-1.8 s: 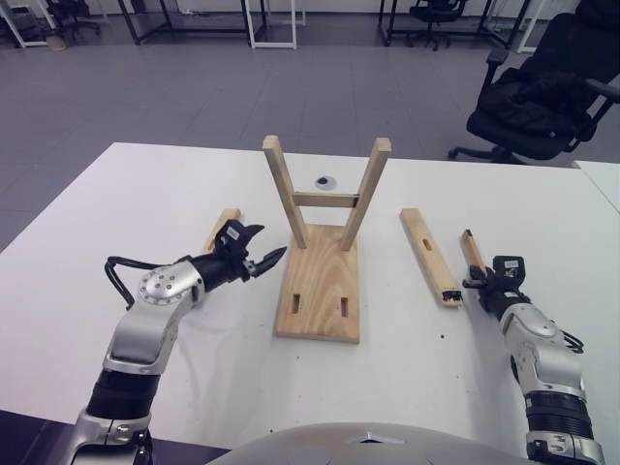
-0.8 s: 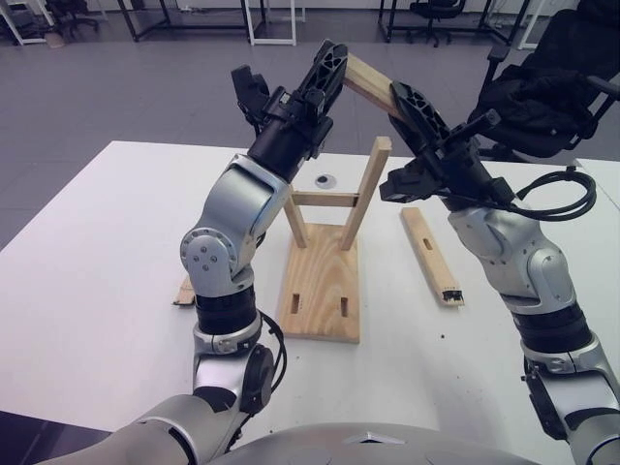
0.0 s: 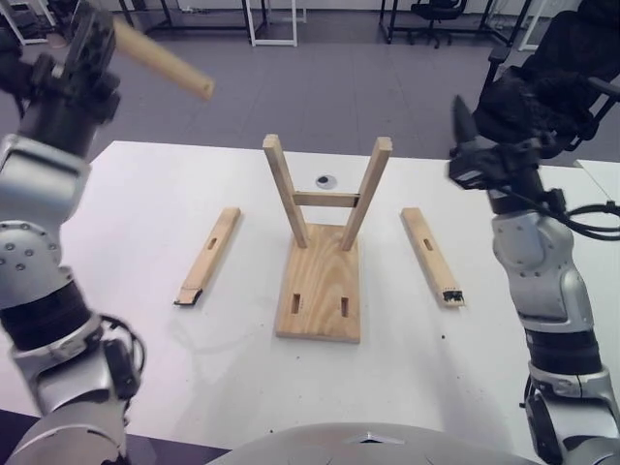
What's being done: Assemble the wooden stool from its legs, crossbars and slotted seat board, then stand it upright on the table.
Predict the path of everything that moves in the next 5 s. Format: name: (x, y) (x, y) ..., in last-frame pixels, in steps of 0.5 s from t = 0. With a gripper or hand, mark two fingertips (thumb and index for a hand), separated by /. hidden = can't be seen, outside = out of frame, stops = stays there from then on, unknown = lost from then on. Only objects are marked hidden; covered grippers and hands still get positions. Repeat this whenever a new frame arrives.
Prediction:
short wooden crossbar with black tip: (155, 58) (184, 215) (182, 226) (183, 223) (186, 222) (185, 223) (188, 221) (166, 205) (162, 81) (312, 13) (339, 39)
slotted wooden leg: (208, 256) (208, 256) (208, 256) (207, 254) (197, 254) (199, 253) (204, 246) (187, 231) (199, 112) (339, 48) (365, 79)
left gripper: (83, 0)/(107, 10) (157, 188)/(170, 193) (156, 200)/(169, 204) (158, 198)/(171, 202) (174, 197)/(183, 202) (180, 217)/(195, 217) (181, 253)/(211, 255) (165, 243)/(191, 245) (170, 135)/(198, 144) (293, 70)/(318, 94) (313, 94)/(337, 123)
right gripper: (457, 96)/(513, 79) (458, 196)/(492, 186) (450, 201)/(482, 192) (449, 203)/(480, 194) (449, 204)/(480, 195) (459, 202)/(491, 196) (463, 207)/(494, 202) (467, 207)/(498, 207) (459, 123)/(480, 129) (413, 0)/(439, 0) (421, 15)/(434, 16)

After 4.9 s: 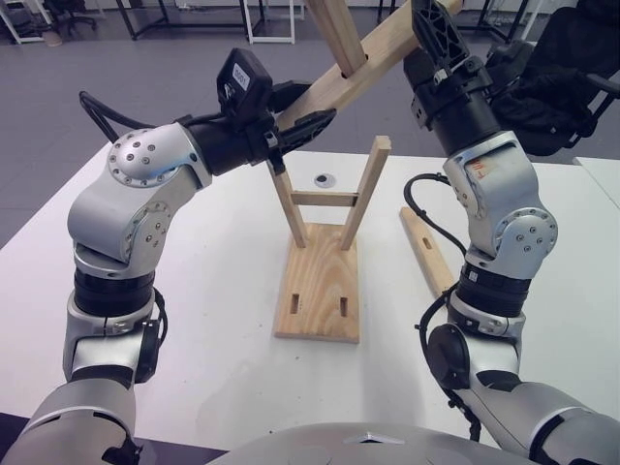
slotted wooden seat board with two pre-attached legs: (322, 255) (322, 255) (322, 255) (326, 253) (342, 241) (342, 239) stops
short wooden crossbar with black tip: (335, 24) (356, 97) (371, 178) (377, 249) (377, 244) (364, 253) (374, 251) stops
slotted wooden leg: (360, 66) (382, 130) (401, 202) (416, 262) (428, 236) (414, 233) (423, 229) stops
left gripper: (312, 84)/(336, 111) (317, 132)/(340, 169) (296, 201)/(319, 237) (253, 283)/(280, 302) (279, 276)/(309, 291) (265, 254)/(295, 266) (263, 229)/(298, 235) (266, 235)/(301, 242) stops
right gripper: (418, 0)/(431, 0) (429, 75)/(444, 79) (435, 154)/(451, 161) (437, 217)/(452, 224) (437, 195)/(453, 202) (416, 183)/(439, 186) (456, 112)/(504, 101) (476, 201)/(519, 204) (453, 273)/(487, 271) (449, 270)/(473, 268) (445, 267)/(459, 264)
human hand: outside outside outside outside outside outside outside (253, 16)/(236, 30) (266, 23)/(269, 39) (266, 18)/(267, 32) (265, 14)/(265, 25)

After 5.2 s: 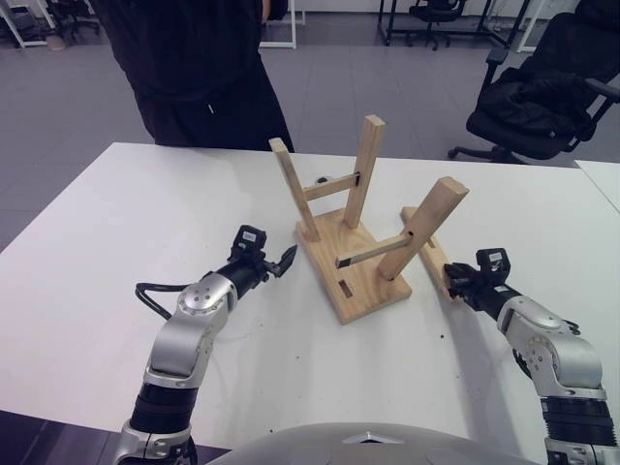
slotted wooden leg: (432, 254) (434, 254) (434, 254) (432, 254) (430, 249) (436, 77) (395, 45) (341, 58) (335, 60) (261, 90) (264, 183)
left gripper: (264, 236)/(297, 245) (226, 135)/(263, 148) (283, 93)/(315, 86) (298, 137)/(332, 139) (296, 146)/(328, 148) (299, 37)/(322, 34) (290, 5)/(312, 3) (277, 0)/(301, 0) (270, 0)/(292, 0) (210, 24)/(231, 24) (241, 134)/(263, 135)
right gripper: (444, 265)/(453, 263) (507, 115)/(517, 112) (489, 94)/(504, 89) (423, 259)/(449, 255) (429, 266)/(455, 260) (436, 115)/(472, 88) (407, 93)/(442, 60) (370, 113)/(398, 78) (362, 129)/(399, 81) (417, 123)/(483, 63) (414, 253)/(452, 230)
human hand: (264, 12)/(264, 22) (262, 32)/(263, 45) (262, 35)/(263, 49) (263, 37)/(263, 50) (213, 22)/(214, 34) (230, 9)/(231, 19) (195, 5)/(198, 13) (141, 2)/(148, 8) outside outside outside

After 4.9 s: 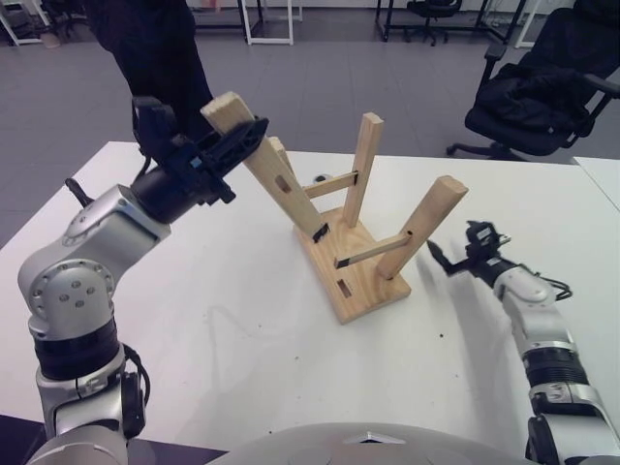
slotted wooden seat board with two pre-attached legs: (345, 236) (322, 236) (316, 233) (317, 233) (318, 233) (322, 231) (327, 229) (325, 234) (320, 242) (325, 247) (332, 250)
short wooden crossbar with black tip: (374, 251) (319, 252) (303, 245) (304, 244) (307, 243) (312, 241) (317, 240) (307, 243) (279, 250) (271, 243) (269, 232)
slotted wooden leg: (423, 229) (373, 244) (355, 244) (356, 243) (358, 242) (363, 241) (368, 240) (352, 247) (315, 265) (289, 263) (268, 256)
slotted wooden leg: (267, 169) (252, 240) (243, 232) (257, 230) (264, 228) (269, 226) (273, 224) (267, 225) (246, 222) (252, 213) (265, 202)
left gripper: (245, 118)/(268, 119) (225, 199)/(240, 197) (218, 194)/(230, 191) (241, 192)/(252, 189) (250, 180)/(264, 179) (249, 151)/(271, 156) (249, 122)/(278, 132) (230, 128)/(260, 141) (171, 166)/(203, 174) (180, 198)/(209, 207) (205, 229)/(231, 241)
right gripper: (427, 241)/(468, 222) (361, 300)/(387, 263) (347, 298)/(374, 259) (384, 225)/(420, 194) (423, 134)/(467, 114) (393, 143)/(437, 126) (363, 151)/(407, 137) (361, 149)/(407, 129) (371, 145)/(422, 99) (380, 185)/(425, 140) (388, 237)/(425, 199)
human hand: outside (200, 54)/(204, 63) outside (212, 18)/(229, 26) outside outside outside outside outside outside outside

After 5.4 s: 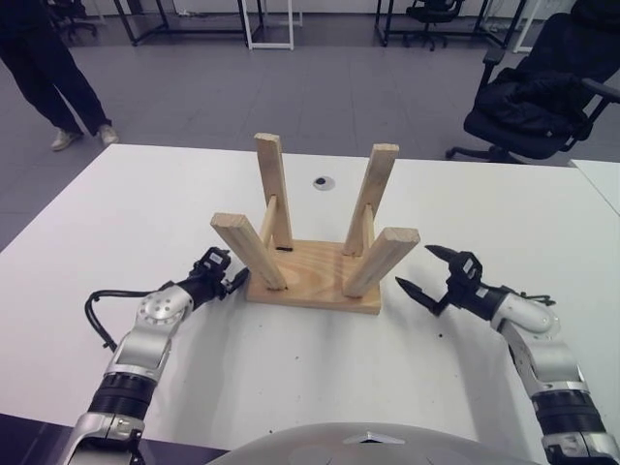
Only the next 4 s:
slotted wooden seat board with two pre-attached legs: (338, 252) (348, 251) (351, 247) (356, 261) (356, 261) (357, 252) (360, 200) (365, 238) (360, 244)
short wooden crossbar with black tip: (267, 224) (278, 215) (293, 210) (305, 235) (305, 236) (303, 238) hidden hidden hidden
slotted wooden leg: (250, 251) (263, 230) (275, 199) (291, 209) (290, 210) (289, 217) (289, 239) (282, 299) (282, 303)
slotted wooden leg: (275, 193) (285, 195) (294, 206) (294, 216) (294, 217) (292, 210) (289, 163) (297, 183) (298, 191)
left gripper: (226, 254)/(249, 268) (231, 268)/(252, 282) (230, 268)/(248, 283) (236, 268)/(254, 287) (250, 275)/(259, 301) (263, 263)/(271, 281) (254, 192)/(260, 201) (250, 219)/(262, 204) (250, 223)/(257, 200)
right gripper: (395, 278)/(425, 246) (401, 292)/(431, 264) (410, 293)/(438, 267) (417, 304)/(440, 272) (400, 327)/(416, 289) (397, 295)/(413, 277) (447, 210)/(455, 204) (451, 228)/(463, 238) (483, 200)/(457, 226)

